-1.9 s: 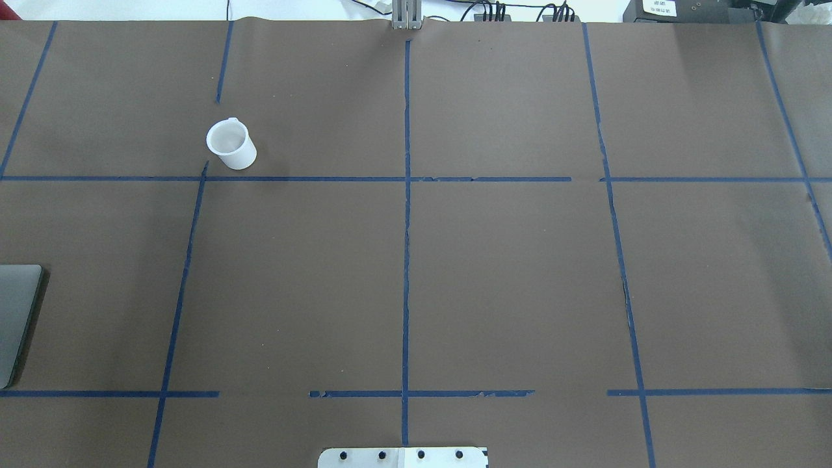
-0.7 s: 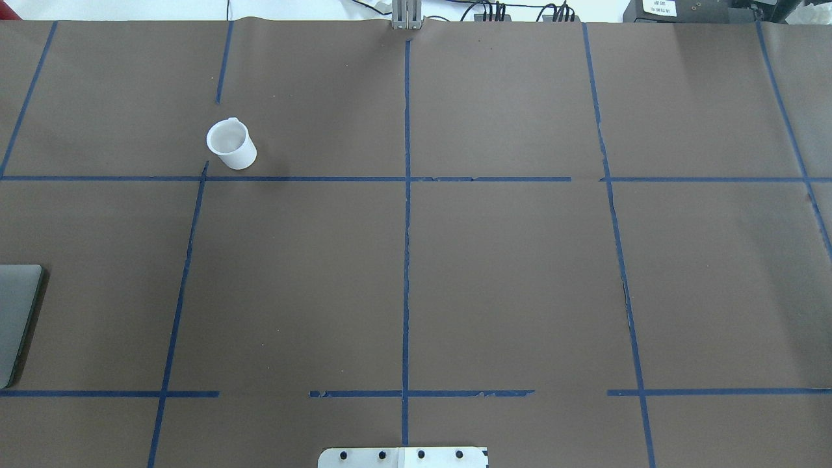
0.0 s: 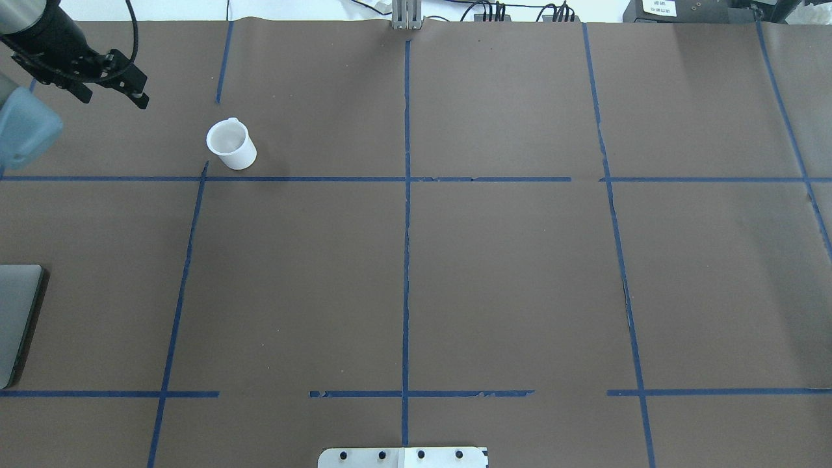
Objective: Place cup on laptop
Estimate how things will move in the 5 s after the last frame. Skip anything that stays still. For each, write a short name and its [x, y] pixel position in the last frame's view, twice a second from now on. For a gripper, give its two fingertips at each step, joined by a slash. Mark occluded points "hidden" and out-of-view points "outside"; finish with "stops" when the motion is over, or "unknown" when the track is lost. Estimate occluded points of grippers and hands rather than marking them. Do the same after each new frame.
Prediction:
white cup: [231, 143] [231, 143] [231, 143] [231, 143] [232, 144] [233, 149] [227, 144] [201, 131] [101, 177] [22, 213] hidden
black robot gripper: [86, 100]/[143, 105] [151, 93]/[205, 96] [194, 91]/[246, 92] [208, 115]/[257, 116] [214, 130]/[260, 131] [220, 138]/[251, 138] [225, 130]/[237, 130] [198, 116]/[210, 116] [100, 162]/[112, 162] [22, 198]/[35, 199] outside

